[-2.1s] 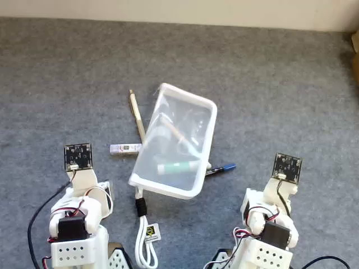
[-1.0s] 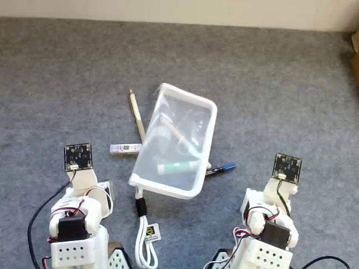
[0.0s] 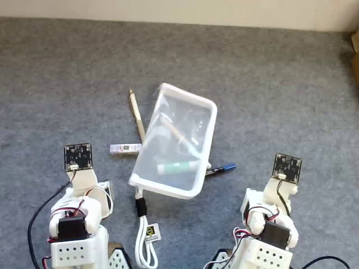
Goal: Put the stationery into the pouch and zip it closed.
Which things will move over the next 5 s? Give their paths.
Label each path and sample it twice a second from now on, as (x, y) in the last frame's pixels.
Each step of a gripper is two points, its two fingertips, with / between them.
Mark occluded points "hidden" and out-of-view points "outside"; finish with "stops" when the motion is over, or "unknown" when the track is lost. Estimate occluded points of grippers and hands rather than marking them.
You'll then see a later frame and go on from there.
right gripper: (264, 195)/(269, 196) (264, 195)/(269, 196) (258, 191)/(264, 192) (238, 167)/(243, 166) (213, 168)/(217, 166) (164, 180)/(169, 178) (141, 193)/(155, 182) (138, 206)/(158, 193) (138, 212)/(157, 200) (140, 211)/(149, 205) (144, 212)/(151, 207)

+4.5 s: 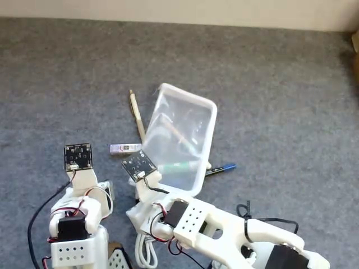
translucent zipper pouch: (175, 141) (173, 144) (171, 144) (173, 136) (177, 134) (180, 134) (180, 133) (182, 132) (184, 131) (186, 129) (187, 129)
left gripper: (89, 189)/(94, 189) (89, 189)/(94, 189) (89, 189)/(94, 189) (89, 189)/(94, 189) (89, 189)/(95, 189) (92, 185)/(98, 186) (98, 178)/(104, 179) (102, 171)/(124, 175) (106, 164)/(143, 171) (111, 161)/(156, 169) (114, 159)/(158, 168)
right gripper: (140, 211)/(149, 205) (144, 212)/(151, 207) (147, 210)/(153, 205) (149, 195)/(155, 190) (153, 186)/(159, 182) (152, 184)/(158, 180) (151, 182)/(157, 178) (152, 182)/(158, 178) (153, 183)/(160, 179) (156, 180)/(162, 177) (158, 182)/(164, 178)

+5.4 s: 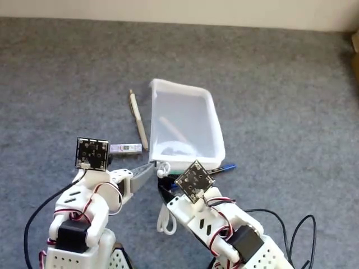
translucent zipper pouch: (185, 126) (175, 127) (160, 125) (149, 124) (144, 124) (140, 124) (140, 124) (140, 124) (140, 124) (137, 123) (136, 122)
left gripper: (111, 156)/(155, 162) (111, 156)/(135, 157) (108, 155)/(116, 155) (103, 155)/(108, 155) (99, 155)/(103, 154) (94, 155)/(98, 154) stops
right gripper: (158, 182)/(164, 178) (159, 182)/(165, 178) (165, 180)/(172, 176) (182, 169)/(189, 164) (175, 175)/(188, 161) (161, 185)/(182, 161) (157, 186)/(179, 162) (154, 186)/(176, 162) (151, 186)/(173, 163) (152, 181)/(163, 172) (165, 173)/(172, 168)

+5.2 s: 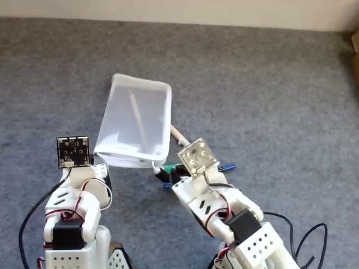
right gripper: (172, 170)/(178, 165) (149, 178)/(166, 161) (151, 174)/(164, 162) (160, 166)/(166, 162) (162, 166)/(167, 161) (153, 175)/(159, 169) (148, 180)/(162, 171) (149, 182)/(162, 174) (153, 177)/(160, 172) (165, 162)/(171, 157) (178, 155)/(184, 150)

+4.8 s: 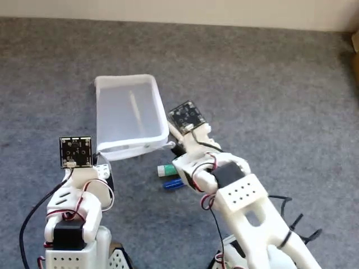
translucent zipper pouch: (130, 117) (130, 117) (130, 119) (130, 125) (131, 131) (125, 136) (116, 140) (107, 144) (96, 148) (84, 152) (84, 151)
left gripper: (95, 155)/(99, 154) (94, 155)/(98, 154) (94, 156)/(98, 154) (93, 157)/(98, 156) (93, 159)/(98, 158) (87, 161)/(92, 161) (76, 160)/(80, 159) (63, 155)/(68, 155) (53, 153)/(57, 152) (44, 154)/(49, 153) (44, 154)/(48, 153)
right gripper: (176, 155)/(182, 150) (180, 157)/(186, 151) (183, 159)/(190, 153) (183, 162)/(193, 155) (183, 166)/(196, 157) (188, 161)/(198, 155) (192, 156)/(200, 153) (194, 154)/(201, 152) (194, 155)/(202, 152) (192, 160)/(202, 154) (183, 151)/(196, 145)

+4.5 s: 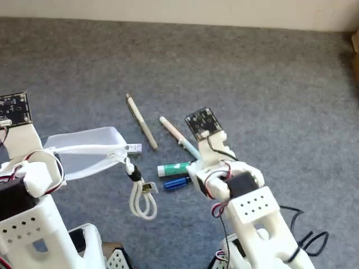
translucent zipper pouch: (84, 152) (84, 151) (84, 150) (84, 150) (84, 150) (84, 150) (84, 150) (84, 150) (89, 142) (94, 135) (94, 133)
pink and light blue pen: (186, 142) (186, 142) (186, 142) (186, 142) (186, 142) (182, 145) (184, 150) (189, 151) (183, 147) (180, 142) (161, 137)
green and white glue stick: (179, 168) (179, 168) (179, 168) (179, 168) (179, 168) (176, 173) (174, 176) stops
left gripper: (44, 154)/(49, 153) (44, 154)/(48, 153) (43, 154)/(48, 153) (43, 154)/(48, 153) (43, 155)/(48, 153) (43, 155)/(48, 154) (43, 155)/(48, 154) (43, 153)/(48, 152) (47, 144)/(52, 143) (52, 133)/(56, 132) (53, 133)/(57, 132)
right gripper: (192, 160)/(202, 154) (183, 151)/(196, 145) (174, 143)/(190, 136) (168, 142)/(186, 134) (170, 143)/(186, 135) (173, 140)/(181, 135) (174, 137)/(180, 133) (175, 132)/(181, 128) (170, 126)/(180, 122) (168, 120)/(182, 116) (151, 117)/(168, 112)

